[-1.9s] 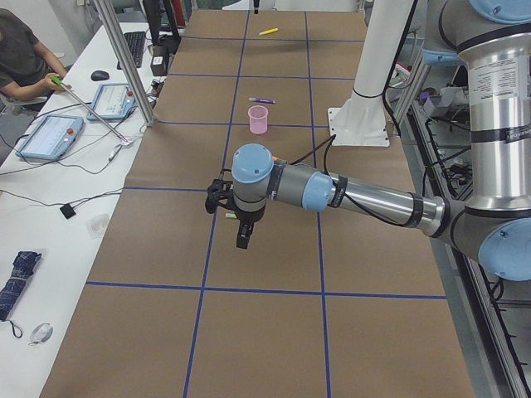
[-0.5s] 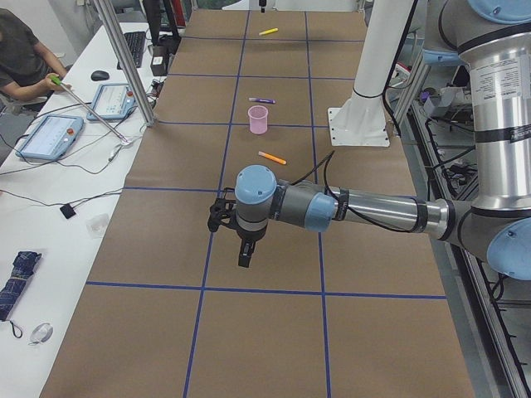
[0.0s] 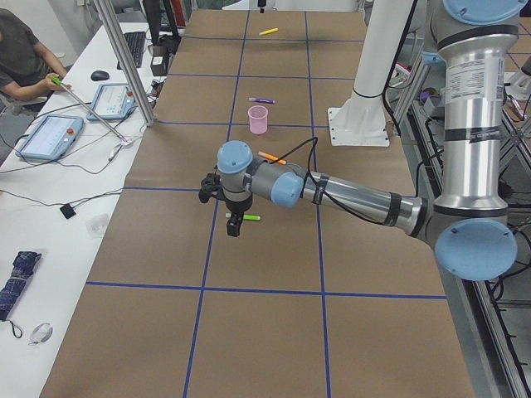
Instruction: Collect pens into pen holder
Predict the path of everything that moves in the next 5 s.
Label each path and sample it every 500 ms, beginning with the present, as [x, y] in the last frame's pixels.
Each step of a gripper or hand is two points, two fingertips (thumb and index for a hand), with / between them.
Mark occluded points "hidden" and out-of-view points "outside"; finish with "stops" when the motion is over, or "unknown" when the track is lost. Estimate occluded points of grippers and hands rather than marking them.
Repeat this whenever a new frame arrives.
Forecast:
robot's left gripper: [237, 234]/[246, 211] [236, 215]/[245, 196] [235, 216]/[242, 201] [237, 221]/[242, 208] [238, 223]/[242, 211] [237, 221]/[241, 210] [237, 221]/[241, 210] stops

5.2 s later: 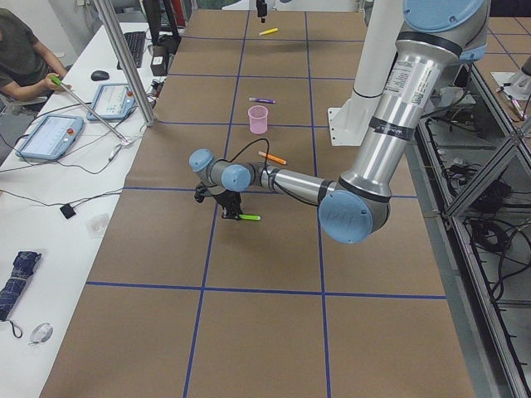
green pen: [243, 216] [244, 181] [244, 145] [246, 122] [249, 109] [252, 96] [255, 106] [258, 118] stops
hand on the left: [58, 76]/[62, 85] [58, 76]/[62, 85] [58, 76]/[62, 85] [58, 76]/[62, 85] [58, 76]/[62, 85] [58, 76]/[62, 85] [58, 76]/[62, 85] [56, 75]/[60, 83] [42, 66]/[51, 75] [29, 58]/[41, 67] [15, 42]/[16, 43]
robot's left gripper: [240, 220]/[241, 215] [238, 209]/[239, 206] [235, 161]/[237, 157] [253, 108]/[255, 106] [251, 91]/[253, 90] [249, 93]/[251, 92] [249, 101]/[256, 96] [240, 104]/[250, 95] [227, 117]/[237, 106] [218, 130]/[226, 119] [209, 138]/[218, 125]
robot's right gripper: [264, 24]/[260, 19] [264, 24]/[260, 19] [263, 24]/[260, 19] [261, 24]/[257, 18] [260, 24]/[256, 18] [258, 25]/[255, 20] [255, 28]/[252, 24] [249, 40]/[249, 36] [249, 43]/[251, 37] [256, 36]/[255, 29] [262, 31]/[258, 24]

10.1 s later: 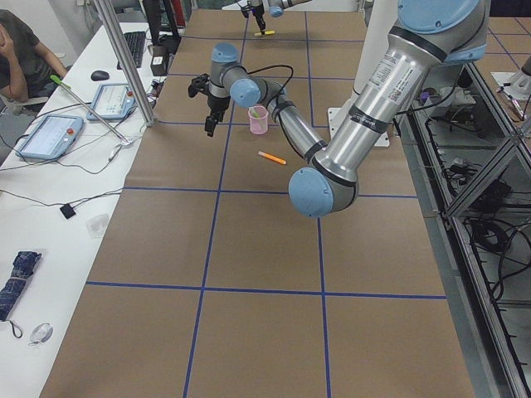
yellow pen: [265, 33] [250, 27] hidden hidden hidden hidden hidden [259, 119] [259, 119] hidden hidden
robot's left gripper: [211, 137]/[220, 123] [211, 134]/[220, 121] [211, 135]/[221, 121] [211, 135]/[220, 122] [211, 136]/[220, 122] [211, 136]/[220, 122] [211, 136]/[220, 122] [214, 138]/[223, 124] [238, 142]/[247, 130] [249, 146]/[259, 134] [265, 157]/[276, 146]
robot's right gripper: [264, 36]/[264, 35] [249, 29]/[248, 28] [243, 43]/[243, 42] [244, 73]/[244, 72] [241, 82]/[242, 82] [245, 92]/[246, 91] [250, 97]/[251, 96] [253, 94]/[255, 92] [247, 86]/[250, 81] [247, 75]/[249, 67] [249, 71]/[250, 63]

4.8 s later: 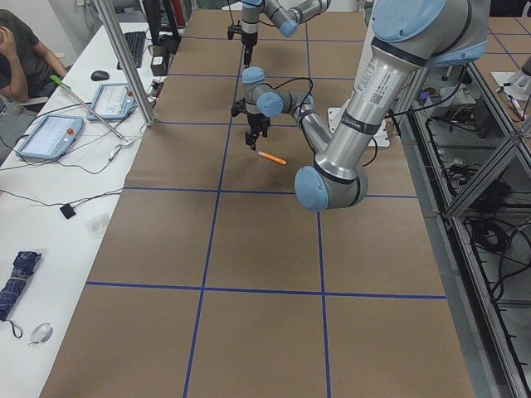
orange pen: [272, 158] [272, 158] [272, 158] [270, 153] [267, 147] [264, 141] [260, 129] [257, 115] [254, 102] [257, 113] [258, 118]
robot's left gripper: [257, 152]/[268, 141] [267, 159]/[277, 149] [269, 160]/[276, 153] [269, 160]/[275, 154] [271, 157]/[273, 155] [261, 139]/[263, 137] [251, 105]/[253, 103] [254, 101]/[256, 99] [251, 100]/[253, 98] [248, 101]/[254, 93] [233, 109]/[244, 96]
robot's right gripper: [248, 71]/[250, 63] [249, 71]/[251, 63] [249, 70]/[251, 62] [249, 70]/[250, 62] [249, 70]/[250, 62] [248, 68]/[249, 60] [247, 67]/[249, 60] [247, 68]/[249, 60] [247, 67]/[249, 59] [248, 68]/[249, 60] [256, 80]/[257, 71]

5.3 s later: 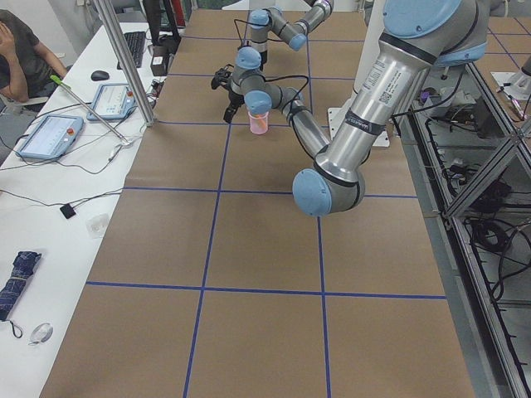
robot's left gripper: [228, 122]/[238, 107] [230, 127]/[240, 112] [231, 128]/[241, 113] [232, 129]/[242, 114] [232, 130]/[242, 114] [232, 132]/[242, 116] [232, 133]/[242, 117] [233, 135]/[243, 119] [233, 134]/[243, 118] [232, 132]/[242, 117] [232, 138]/[241, 122]
robot's right gripper: [260, 89]/[261, 80] [259, 97]/[260, 88] [256, 100]/[258, 92] [255, 100]/[257, 93] [256, 102]/[258, 96] [259, 103]/[262, 97] [261, 104]/[263, 98] [263, 103]/[264, 101] [262, 101]/[262, 99] [259, 97]/[260, 95] [254, 95]/[255, 94]

